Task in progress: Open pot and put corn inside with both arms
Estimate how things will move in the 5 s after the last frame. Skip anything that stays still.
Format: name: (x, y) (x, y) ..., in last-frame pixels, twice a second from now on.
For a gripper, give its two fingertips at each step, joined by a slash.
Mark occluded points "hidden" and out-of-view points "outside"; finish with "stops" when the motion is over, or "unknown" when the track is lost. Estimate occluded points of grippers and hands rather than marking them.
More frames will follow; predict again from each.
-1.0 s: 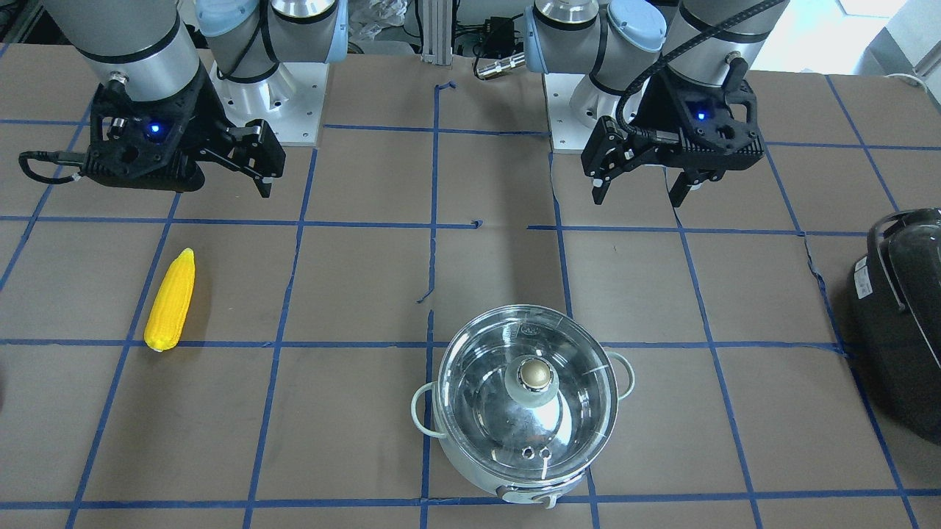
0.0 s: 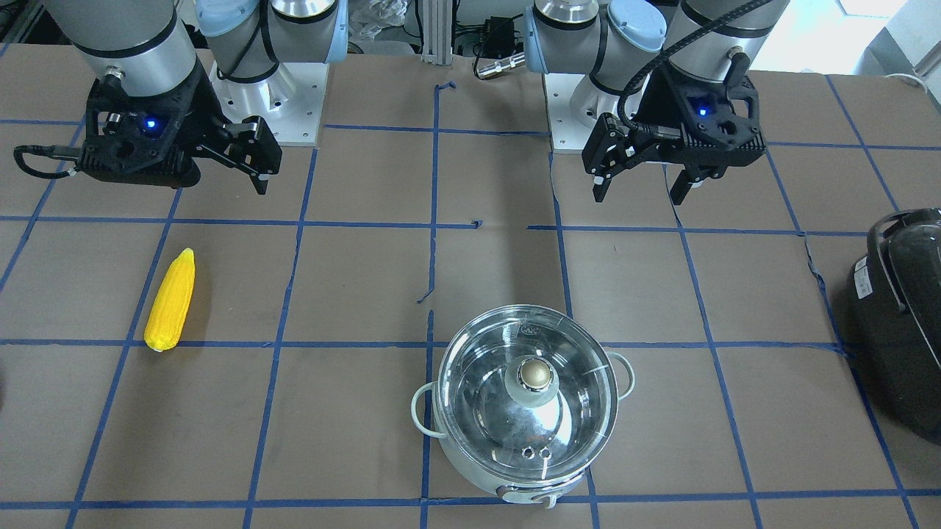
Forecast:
glass pot lid: (528, 391) (528, 391) (528, 391) (528, 391) (528, 391) (528, 391) (528, 391) (528, 392) (530, 395) (531, 398) (546, 398)
robot's left gripper: (669, 202)/(598, 200) (669, 202)/(598, 200) (669, 202)/(598, 200) (670, 203)/(599, 201) (668, 211)/(598, 209) (670, 224)/(599, 224) (641, 313)/(571, 314) (582, 368)/(516, 370) (571, 381)/(506, 383) (549, 382)/(512, 383) (554, 387)/(517, 388)
robot's right gripper: (263, 189)/(185, 184) (264, 189)/(187, 184) (266, 189)/(189, 183) (264, 190)/(187, 184) (239, 198)/(161, 192) (168, 220)/(94, 213) (177, 261)/(114, 255) (203, 276)/(146, 273) (204, 282)/(152, 280) (199, 297)/(157, 295) (170, 311)/(144, 309)

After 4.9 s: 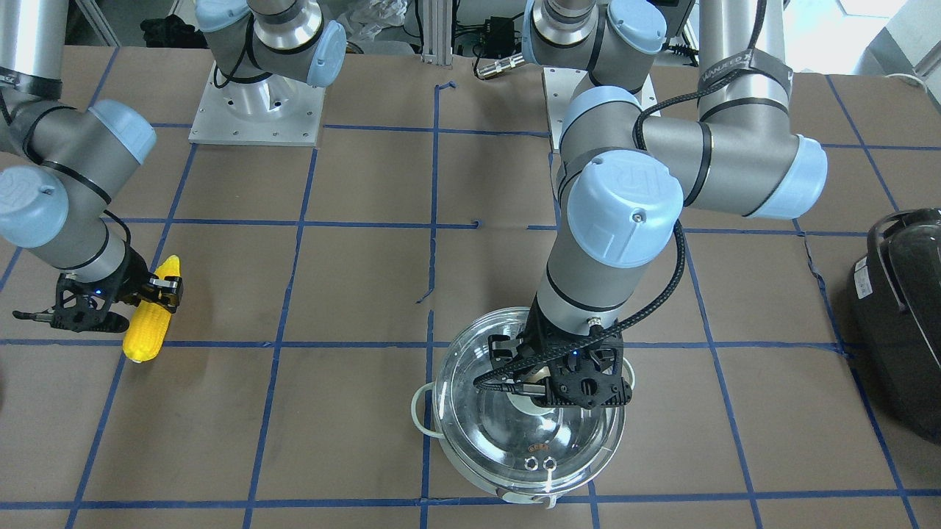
yellow corn cob: (151, 310) (175, 317) (325, 330) (440, 367) (514, 395) (519, 407) stops
glass pot lid: (532, 400) (588, 393) (686, 377) (713, 364) (724, 356) (709, 356) (706, 351) stops
robot's left gripper: (551, 387)/(515, 387) (603, 379)/(564, 378) (710, 365)/(671, 364) (745, 346)/(711, 345) (744, 353)/(713, 351) (730, 348)/(701, 348) (728, 336)/(702, 337) (742, 334)/(698, 337) (774, 312)/(715, 313) (753, 267)/(684, 271) (676, 239)/(603, 237)
robot's right gripper: (177, 306)/(152, 305) (196, 317)/(167, 314) (347, 316)/(320, 312) (485, 364)/(459, 362) (529, 385)/(505, 386) (551, 384)/(491, 394) (524, 363)/(455, 373) (406, 306)/(331, 305) (308, 215)/(233, 210) (276, 180)/(201, 179) (266, 162)/(192, 162)

